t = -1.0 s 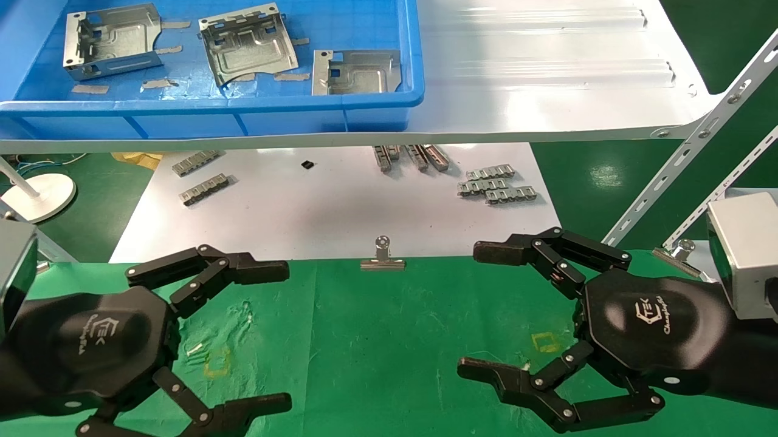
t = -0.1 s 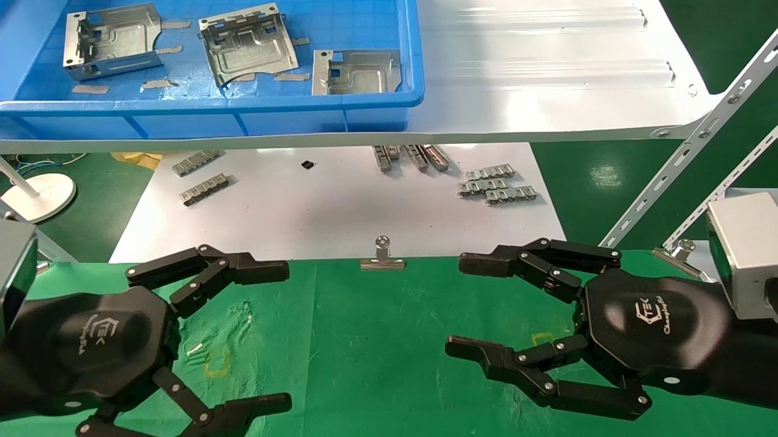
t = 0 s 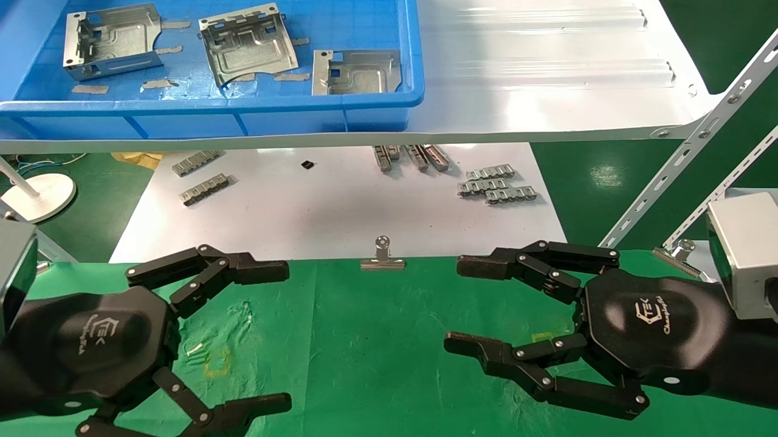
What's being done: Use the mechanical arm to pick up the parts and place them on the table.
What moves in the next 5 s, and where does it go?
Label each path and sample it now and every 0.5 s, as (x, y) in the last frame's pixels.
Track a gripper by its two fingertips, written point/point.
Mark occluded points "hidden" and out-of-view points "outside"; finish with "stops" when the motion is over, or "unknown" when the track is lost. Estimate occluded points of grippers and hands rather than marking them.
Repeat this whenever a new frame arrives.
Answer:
silver metal bracket: (248, 45) (248, 45) (248, 45) (248, 45) (248, 45) (248, 45) (248, 40) (249, 27) (249, 15) (229, 23) (194, 99)
robot's left gripper: (304, 391)/(300, 282) (304, 391)/(300, 282) (302, 387)/(298, 279) (290, 165)/(262, 96) (284, 27)/outside (278, 29)/outside (273, 30)/(237, 1) (270, 31)/(252, 16) (256, 0)/outside outside (190, 31)/(185, 21)
robot's right gripper: (517, 327)/(518, 264) (509, 304)/(509, 280) (507, 295)/(508, 289) (507, 294)/(508, 290) (507, 294)/(508, 290) (507, 294)/(508, 290) (507, 294)/(508, 290) (507, 294)/(508, 290) (507, 295)/(508, 289) (508, 304)/(509, 281) (516, 326)/(517, 265)

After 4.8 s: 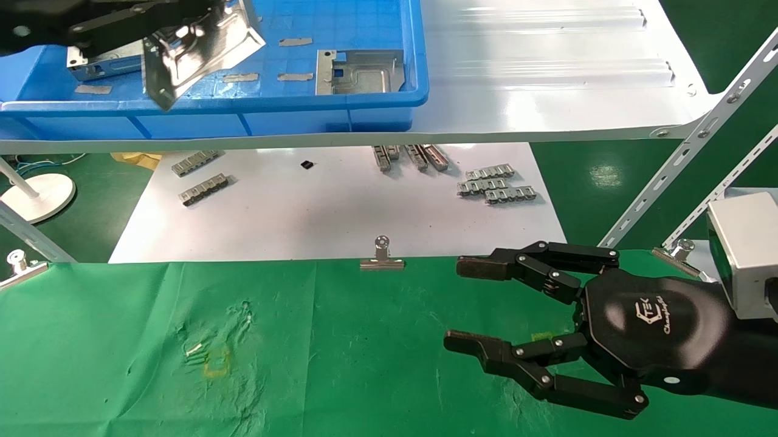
silver metal bracket: (199, 46) (187, 178) (180, 290) (194, 320) (207, 350) (213, 362) stops
robot's left gripper: (212, 3)/outside (180, 140)/(176, 128) (204, 273)/(203, 264) (212, 315)/(212, 306) (219, 327)/(218, 317) (223, 323)/(220, 301) (225, 316)/(216, 274) (233, 320)/(221, 264) (255, 316)/(242, 254) (274, 323)/(263, 252) (293, 354)/(285, 264)
robot's right gripper: (512, 316)/(513, 271) (523, 337)/(523, 258) (528, 344)/(528, 254) stops

